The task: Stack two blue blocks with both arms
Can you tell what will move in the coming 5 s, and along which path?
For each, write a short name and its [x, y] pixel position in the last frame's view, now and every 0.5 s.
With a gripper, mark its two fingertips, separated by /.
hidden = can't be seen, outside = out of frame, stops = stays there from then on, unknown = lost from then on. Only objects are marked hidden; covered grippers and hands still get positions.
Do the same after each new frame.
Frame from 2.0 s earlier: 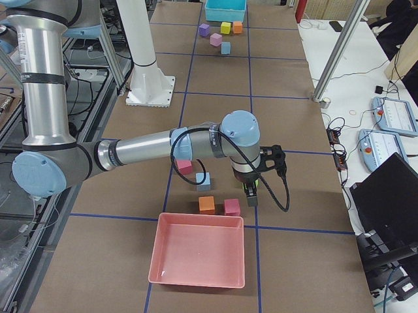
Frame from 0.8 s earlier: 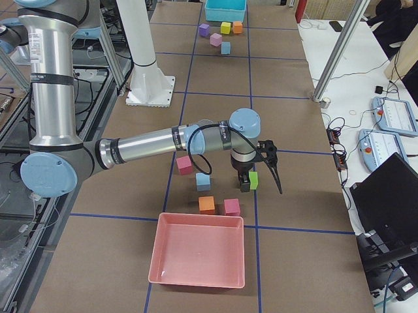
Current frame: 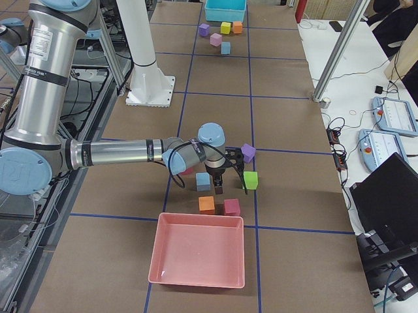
robot's right gripper: [217, 173]/[220, 192] [216, 168]/[216, 186] [210, 168]/[210, 185] [205, 170]/[205, 187] [203, 171]/[203, 187] [202, 174]/[203, 190] [202, 178]/[203, 195] [202, 178]/[203, 194] [203, 178]/[204, 192] [204, 177]/[205, 189] [205, 177]/[205, 188]

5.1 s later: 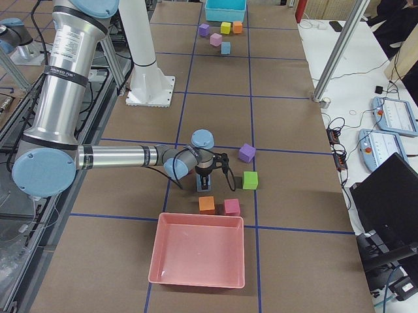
light blue block: [203, 183] [222, 158] [225, 135] [226, 111] [226, 89] [224, 88] [222, 88] [223, 89] [224, 90] hidden hidden
robot's left gripper: outside outside outside outside outside outside outside outside outside [249, 6]/[248, 11] [242, 27]/[242, 33]
robot's right gripper: [205, 176]/[205, 187] [222, 156]/[222, 166] [239, 111]/[239, 120] [231, 87]/[231, 94] [222, 86]/[222, 92] [219, 84]/[219, 90] [222, 86]/[221, 92] [225, 86]/[224, 92] [236, 82]/[235, 92] [250, 92]/[251, 106] [253, 108]/[254, 124]

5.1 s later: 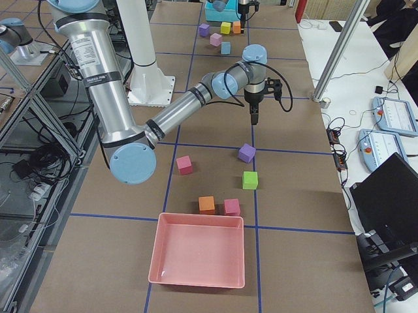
light blue block: [225, 48] [225, 48] [225, 48] [225, 48] [225, 48] [226, 48] [229, 49] [231, 51] [233, 54] [233, 59] [231, 68]
robot's left gripper: [241, 30]/[240, 35] [234, 40]/[234, 46] [230, 40]/[231, 45] [229, 41]/[229, 47] [227, 43]/[227, 49] [226, 45]/[227, 50] [226, 47]/[226, 50] [229, 49]/[229, 52] [235, 51]/[236, 54] [235, 59]/[235, 63] [232, 71]/[231, 75]
robot's right gripper: [253, 110]/[254, 126] [255, 116]/[256, 133] stops

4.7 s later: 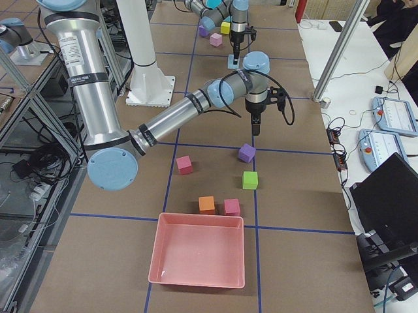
light blue block: [233, 61] [230, 72] [227, 79] [227, 80] stops
robot's left gripper: [235, 63]/[235, 67] [231, 73]/[231, 77] [230, 78]/[229, 83] [230, 78]/[229, 83] [229, 77]/[228, 82] [229, 78]/[228, 83] [228, 80]/[227, 85] [227, 79]/[226, 85] [228, 76]/[226, 84] [239, 54]/[237, 62] [254, 14]/[250, 20]
robot's right gripper: [255, 117]/[256, 135] [255, 122]/[256, 140] [262, 150]/[264, 170] [260, 170]/[262, 193] [259, 178]/[260, 202] stops

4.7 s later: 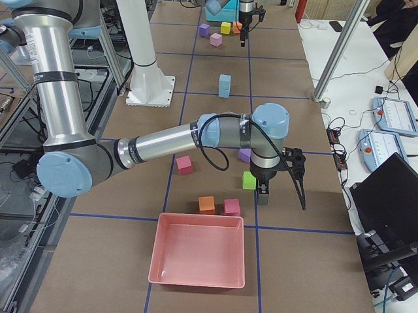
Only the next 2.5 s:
robot's left gripper: [245, 41]/[243, 48] [254, 4]/[250, 10] outside stops
robot's right gripper: [260, 178]/[261, 202] [259, 176]/[260, 200] [262, 174]/[263, 198] [262, 171]/[264, 195] [265, 185]/[268, 209] [265, 190]/[269, 213]

